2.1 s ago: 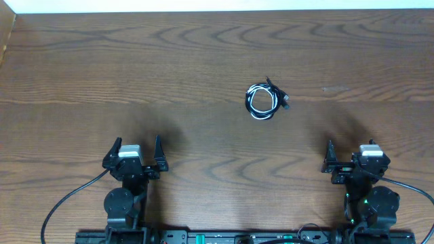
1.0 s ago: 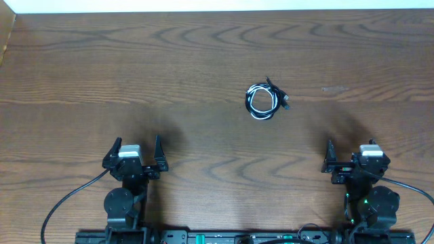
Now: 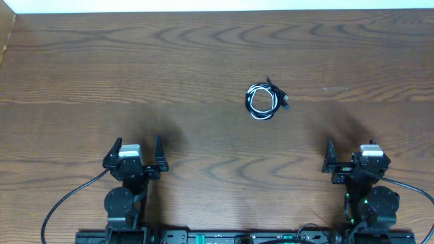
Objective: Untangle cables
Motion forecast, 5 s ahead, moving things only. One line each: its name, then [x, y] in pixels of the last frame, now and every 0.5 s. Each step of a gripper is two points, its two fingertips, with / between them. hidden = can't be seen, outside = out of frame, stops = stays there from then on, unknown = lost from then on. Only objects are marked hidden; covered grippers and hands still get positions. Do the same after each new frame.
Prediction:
robot's left gripper: [122, 139]/[159, 138] [122, 139]/[159, 138] [132, 143]/[167, 145] [113, 147]/[155, 149] [114, 122]/[157, 126] [122, 108]/[164, 115] [165, 84]/[194, 92] [172, 90]/[191, 95] [167, 95]/[194, 99] [178, 97]/[205, 103] [202, 88]/[230, 100]
robot's right gripper: [329, 141]/[368, 141] [330, 141]/[369, 142] [337, 135]/[377, 138] [358, 161]/[404, 164] [348, 125]/[393, 130] [340, 120]/[383, 122] [338, 130]/[382, 127] [334, 128]/[376, 123] [350, 109]/[358, 108] [329, 93]/[342, 92] [321, 86]/[342, 83]

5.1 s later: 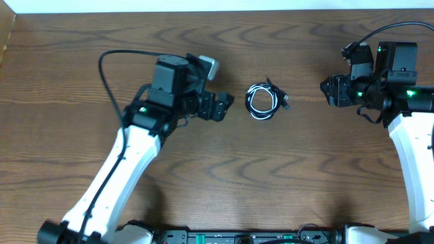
black cable: [267, 99] [267, 99] [267, 99] [267, 99] [267, 99] [267, 99] [267, 99] [265, 100] [260, 91] [257, 82] [261, 80]
white cable: [263, 101] [263, 101] [263, 101] [263, 101] [263, 101] [263, 101] [263, 101] [263, 102] [259, 92] [256, 81] [260, 79]
robot's left gripper: [206, 87]/[233, 99] [220, 86]/[247, 95] [217, 76]/[247, 82] [232, 86]/[260, 90] [245, 99]/[258, 101] [245, 100]/[256, 102] [242, 101]/[253, 103] [244, 103]/[250, 104] [247, 102]/[248, 102] [244, 72]/[245, 72] [251, 73]/[253, 73]
robot's right gripper: [321, 85]/[342, 83] [337, 81]/[364, 85] [347, 81]/[378, 94] [342, 90]/[371, 103] [342, 92]/[370, 105] [342, 94]/[370, 107] [342, 95]/[369, 108] [342, 95]/[369, 108] [338, 96]/[366, 109] [301, 94]/[328, 97] [285, 94]/[297, 91]

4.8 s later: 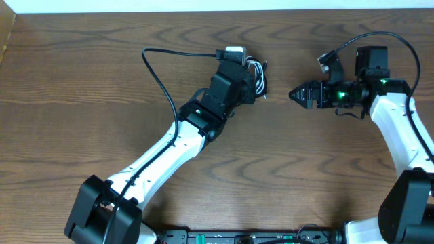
black cable: [258, 79] [267, 82] [272, 87] [276, 89] [284, 94] [293, 98] [309, 102] [292, 106] [290, 108] [294, 109] [295, 109]
white cable: [256, 77] [265, 81] [271, 86] [275, 89] [285, 95] [296, 99] [310, 99] [296, 99] stops
robot's left gripper: [247, 73]/[249, 73] [257, 76]/[258, 77] [264, 81]/[265, 81] [267, 81]/[268, 82] [259, 83]/[260, 84] [200, 60]/[202, 59] [187, 64]/[188, 64] [202, 74]/[206, 73] [235, 89]/[248, 89] [255, 96]/[270, 98] [270, 96]/[283, 98]
robot's right gripper: [290, 94]/[308, 93] [275, 90]/[289, 85] [276, 87]/[291, 82] [281, 85]/[284, 84] [287, 85]/[287, 85] [344, 88]/[344, 88] [345, 90]/[345, 90] [309, 83]/[309, 83] [317, 75]/[317, 75] stops

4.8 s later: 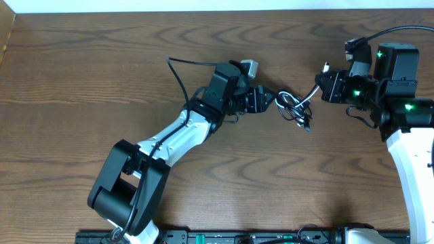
black cable: [294, 109] [296, 108] [295, 109] [294, 110] [287, 106] [236, 104] [236, 104] [236, 104] hidden hidden hidden
white cable: [297, 102] [298, 102] [297, 102] [296, 103] [292, 101] [233, 105] [233, 105] [233, 105] hidden hidden hidden
robot's left gripper: [264, 94]/[278, 95] [274, 98]/[281, 99] [275, 94]/[284, 96] [279, 95]/[280, 95] [274, 88]/[274, 88] [266, 81]/[267, 81] [244, 90]/[247, 90] [234, 101]/[241, 103] [250, 113]/[258, 117] [243, 110]/[252, 114] [245, 112]/[246, 113]
robot's right gripper: [317, 78]/[317, 78] [317, 78]/[317, 78] [315, 78]/[315, 78] [315, 79]/[315, 79] [317, 86]/[318, 86] [305, 87]/[336, 93] [309, 95]/[341, 103] [315, 101]/[347, 113] stops

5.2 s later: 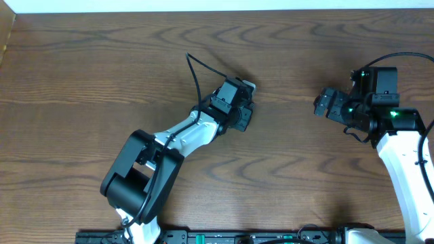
black cable: hidden hidden hidden [246, 99] [244, 97] [248, 94] [271, 110] [278, 112] [286, 114] [290, 115] [285, 113]
white cable: hidden hidden hidden [243, 103] [242, 100] [247, 95] [271, 113] [278, 115] [285, 116] [290, 117] [285, 117]
robot's left gripper: [245, 112]/[246, 113] [248, 81]/[249, 81] [245, 83]/[246, 84] [245, 83]/[246, 84] [246, 80]/[247, 81] [246, 79]/[247, 80] [237, 76]/[238, 76] [215, 77]/[219, 78] [226, 90]/[231, 91] [229, 92]/[234, 93] [229, 93]/[233, 94]
robot's right gripper: [316, 101]/[348, 113] [312, 104]/[343, 115] [288, 102]/[313, 108] [270, 104]/[286, 104] [246, 110]/[261, 109] [242, 111]/[242, 111] [286, 123]/[286, 123] [314, 121]/[314, 121] [298, 114]/[324, 123] [299, 111]/[320, 118] [299, 120]/[299, 120]

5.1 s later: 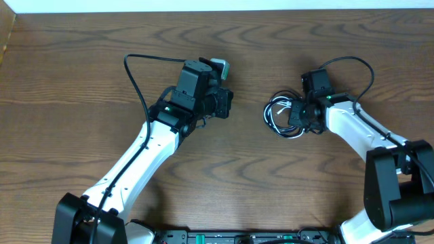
black cable: [284, 113] [286, 108] [289, 107] [291, 107] [299, 110] [305, 112] [303, 113] [301, 115] [296, 117] [285, 114] [271, 114]
white cable: [284, 117] [285, 110] [285, 105] [288, 106] [296, 109] [302, 114] [302, 117] [302, 116] [301, 115] [289, 113] [272, 114]
robot's left gripper: [229, 94]/[233, 95] [238, 102]/[242, 103] [276, 115]/[280, 119] [276, 112]/[283, 117] [279, 114]/[289, 121] [284, 110]/[297, 119] [291, 111]/[292, 111] [271, 96]/[271, 97] [254, 85]/[254, 85] [207, 82]/[209, 82] [207, 90]/[211, 91]
robot's right gripper: [297, 119]/[297, 119] [293, 92]/[293, 92] [294, 96]/[294, 96] [292, 98]/[292, 98] [291, 98]/[291, 98] [292, 98]/[292, 98] [295, 101]/[295, 101] [313, 108]/[313, 108] [332, 119]/[332, 119] [321, 113]/[321, 113] [288, 111]/[288, 111]

